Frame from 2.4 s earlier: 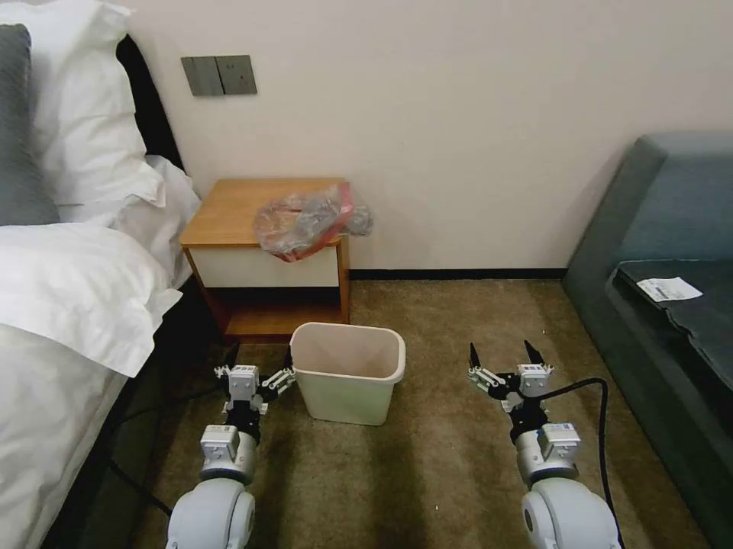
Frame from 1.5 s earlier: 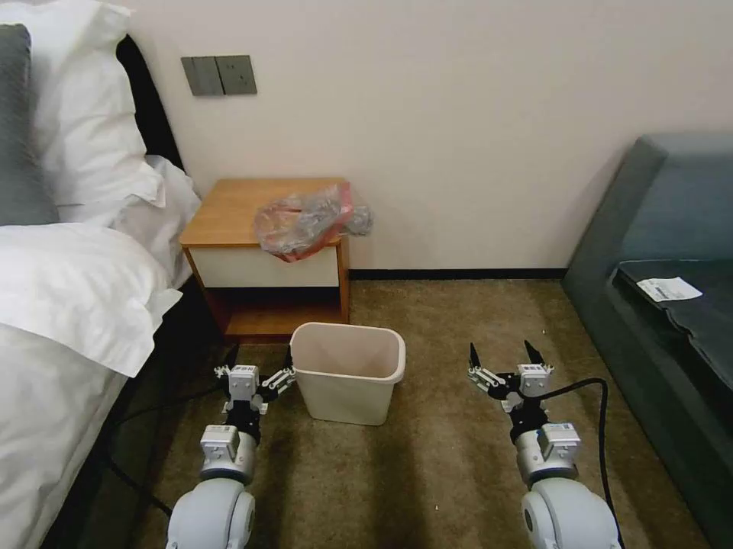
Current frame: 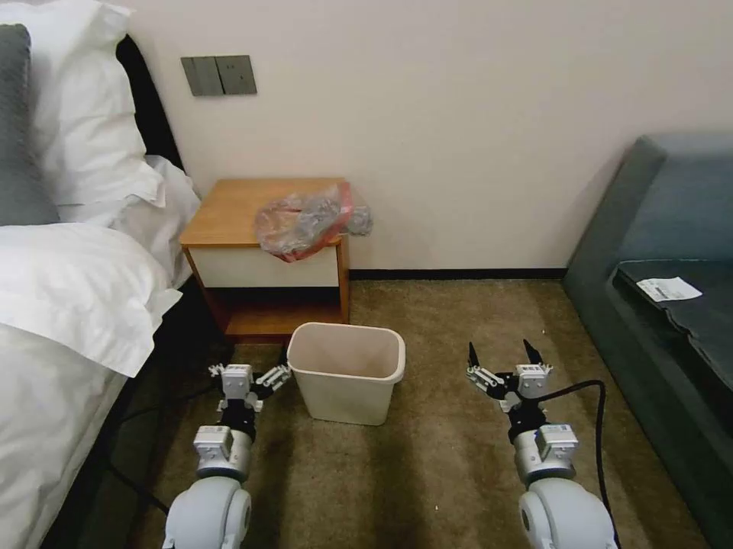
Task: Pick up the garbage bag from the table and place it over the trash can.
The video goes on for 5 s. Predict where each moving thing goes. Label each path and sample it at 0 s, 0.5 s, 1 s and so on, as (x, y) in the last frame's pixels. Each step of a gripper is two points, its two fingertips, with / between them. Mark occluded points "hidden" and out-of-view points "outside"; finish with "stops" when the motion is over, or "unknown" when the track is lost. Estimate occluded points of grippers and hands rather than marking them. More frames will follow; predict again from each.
robot's left gripper: (232, 342)/(283, 342) (191, 332)/(242, 325) (180, 320)/(233, 313) (208, 326)/(262, 326) (195, 328)/(250, 325) (201, 326)/(254, 322) (205, 327)/(258, 321) (202, 327)/(255, 320) stops
robot's right gripper: (525, 343)/(472, 345) (509, 333)/(455, 336) (509, 273)/(445, 279) (492, 244)/(430, 260) (444, 230)/(398, 257) (399, 222)/(371, 257) (369, 203)/(350, 240) (369, 198)/(353, 234) (365, 200)/(349, 235) (358, 210)/(350, 229) (356, 219)/(355, 220)

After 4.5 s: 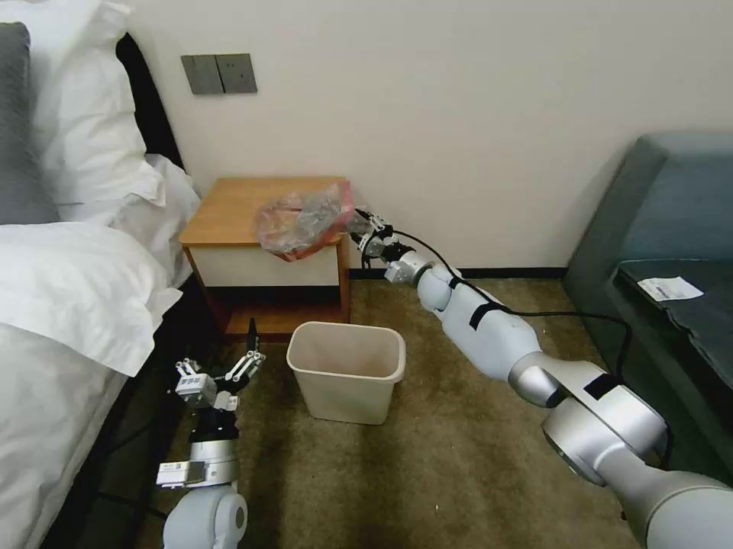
translucent garbage bag with red drawstring: (310, 222) (309, 222) (306, 223) (298, 232) (292, 258) (292, 300) (305, 322) (315, 336) (317, 340) (319, 344) (318, 350)
robot's left gripper: (197, 327)/(251, 320) (197, 326)/(251, 319) (202, 326)/(255, 319) (207, 328)/(260, 320) (198, 328)/(251, 320) (217, 329)/(268, 322) (217, 330)/(267, 323) (228, 329)/(277, 323) (231, 328)/(281, 323) (235, 329)/(284, 323) (240, 330)/(289, 325)
robot's right gripper: (358, 210)/(350, 229) (356, 219)/(355, 220) (353, 217)/(353, 217) (344, 215)/(344, 216) (337, 231)/(337, 231) (325, 279)/(325, 279) (332, 305)/(332, 306) (355, 327)/(355, 327) (360, 342)/(360, 342) (362, 313)/(362, 313) (361, 330)/(361, 330)

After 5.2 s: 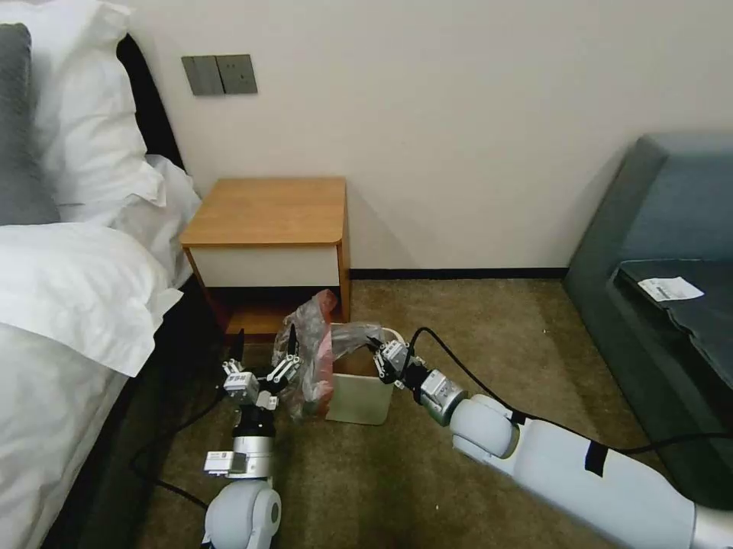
robot's left gripper: (243, 331)/(292, 326) (246, 330)/(295, 326) (245, 329)/(294, 325) (249, 330)/(298, 325) (251, 330)/(299, 325) (255, 328)/(303, 324) (247, 320)/(289, 307) (217, 308)/(269, 299) (242, 330)/(290, 325) (267, 344)/(308, 334) (272, 355)/(312, 344)
robot's right gripper: (364, 337)/(364, 337) (369, 343)/(366, 345) (376, 337)/(356, 358) (386, 324)/(353, 354) (392, 326)/(360, 354) (400, 335)/(369, 363) (394, 308)/(360, 335) (379, 288)/(338, 314) (382, 291)/(338, 315) (384, 292)/(341, 317) (387, 294)/(344, 319)

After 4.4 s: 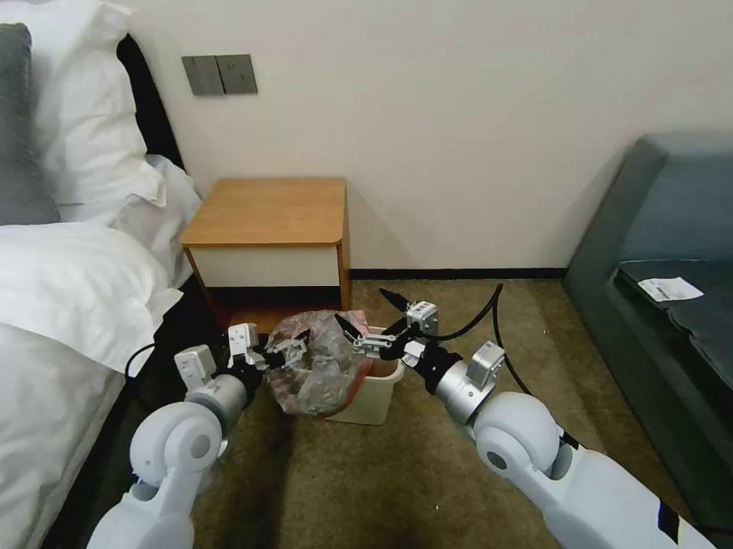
translucent garbage bag with red drawstring: (320, 361) (320, 361) (321, 361) (323, 362) (324, 363) (323, 364) (320, 366) (314, 373) (299, 363) (289, 353) (288, 355)
beige plastic trash can: (346, 372) (346, 372) (346, 372) (346, 372) (346, 372) (344, 372) (342, 372) (341, 374) (327, 355) (318, 342) (319, 341)
robot's left gripper: (267, 341)/(308, 330) (270, 353)/(310, 342) (275, 355)/(314, 344) (272, 355)/(311, 344) (276, 353)/(313, 345) (279, 359)/(313, 353) (291, 358)/(305, 355) (297, 363)/(298, 363) (271, 346)/(271, 346) (258, 332)/(259, 332) (259, 337)/(260, 337)
robot's right gripper: (383, 292)/(339, 316) (386, 294)/(343, 319) (389, 299)/(347, 324) (393, 300)/(350, 327) (397, 303)/(354, 329) (396, 304)/(353, 331) (397, 303)/(353, 330) (396, 303)/(352, 331) (379, 309)/(334, 335) (334, 330)/(290, 361) (336, 326)/(294, 349)

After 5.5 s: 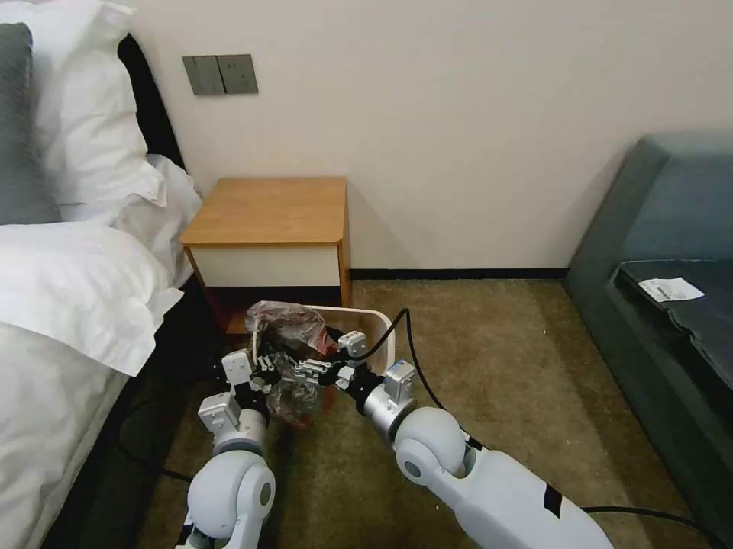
translucent garbage bag with red drawstring: (290, 359) (289, 359) (289, 358) (291, 359) (297, 355) (306, 350) (303, 347) (291, 344) (294, 342) (306, 335) (302, 334)
beige plastic trash can: (323, 344) (323, 343) (323, 343) (316, 346) (309, 347) (304, 349) (292, 342) (277, 328) (283, 326) stops
robot's left gripper: (262, 341)/(262, 340) (261, 339)/(262, 339) (260, 340)/(260, 340) (253, 344)/(254, 343) (245, 344)/(245, 344) (237, 339)/(238, 339) (207, 314)/(208, 313) (208, 316)/(209, 315) (213, 319)/(214, 318) (219, 324)/(220, 323) (212, 314)/(213, 313)
robot's right gripper: (326, 328)/(286, 348) (312, 330)/(296, 338) (305, 329)/(304, 329) (314, 311)/(314, 312) (336, 295)/(336, 295) (365, 293)/(365, 293) (386, 301)/(385, 301) (363, 324)/(363, 324) (369, 313)/(369, 313) (389, 289)/(389, 289) (377, 309)/(377, 309)

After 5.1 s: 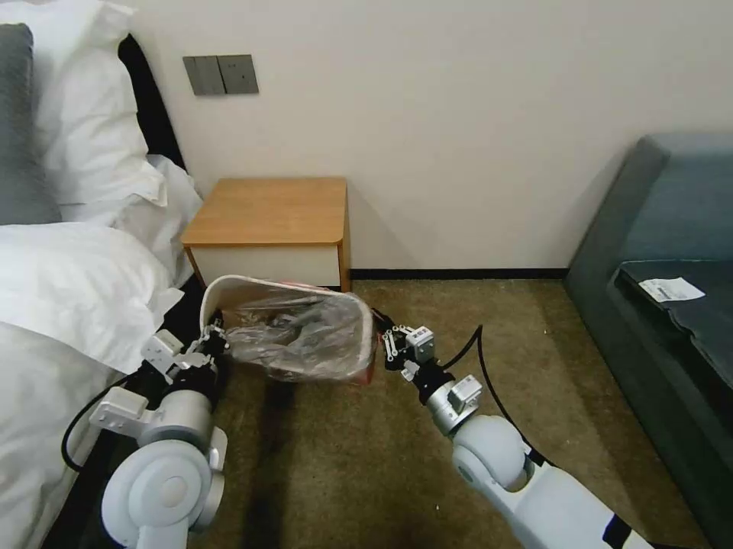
translucent garbage bag with red drawstring: (301, 334) (312, 332) (325, 329) (321, 324) (301, 315) (302, 334) (314, 347) (317, 347) (325, 349) (328, 348) (331, 347)
beige plastic trash can: (287, 328) (302, 329) (317, 326) (313, 322) (289, 313) (295, 334) (312, 345) (316, 347) (324, 349) (328, 348) (331, 348)
robot's left gripper: (213, 313)/(214, 311) (229, 319)/(230, 316) (249, 322)/(251, 318) (242, 326)/(244, 322) (230, 334)/(230, 334) (232, 340)/(232, 340) (248, 340)/(249, 340) (256, 336)/(257, 336) (266, 337)/(266, 337) (271, 335)/(271, 335) (272, 334)/(273, 334)
robot's right gripper: (375, 312)/(375, 312) (379, 311)/(379, 311) (380, 310)/(379, 310) (386, 304)/(381, 307) (408, 286)/(375, 302) (423, 262)/(372, 284) (399, 262)/(347, 294) (351, 313)/(331, 343) (333, 331)/(332, 334) (331, 340)/(331, 340) (321, 346)/(321, 347)

